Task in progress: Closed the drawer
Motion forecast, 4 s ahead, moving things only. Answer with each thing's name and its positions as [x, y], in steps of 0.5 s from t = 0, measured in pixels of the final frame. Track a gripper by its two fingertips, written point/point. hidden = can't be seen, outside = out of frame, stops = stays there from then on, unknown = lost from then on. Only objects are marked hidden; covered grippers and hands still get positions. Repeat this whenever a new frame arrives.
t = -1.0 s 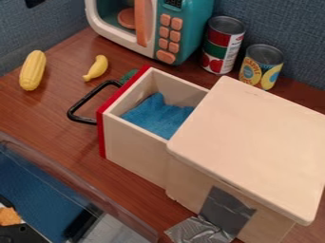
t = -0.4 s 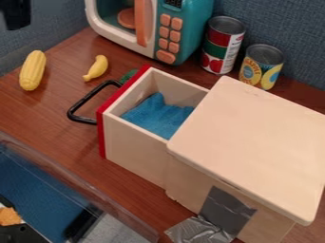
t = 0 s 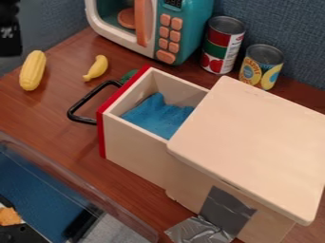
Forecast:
wooden drawer with red front and black handle: [148, 123] [148, 123] [148, 123] [148, 123] [156, 127] [179, 137] [213, 153] [216, 154] [218, 156]
black robot gripper: [10, 55]/[24, 16] [26, 81]/[46, 45] [36, 95]/[60, 61] [50, 106]/[77, 71] [70, 112]/[97, 79] [90, 126]/[117, 91] [118, 145]/[145, 108] [92, 113]/[109, 75] [65, 82]/[73, 42]

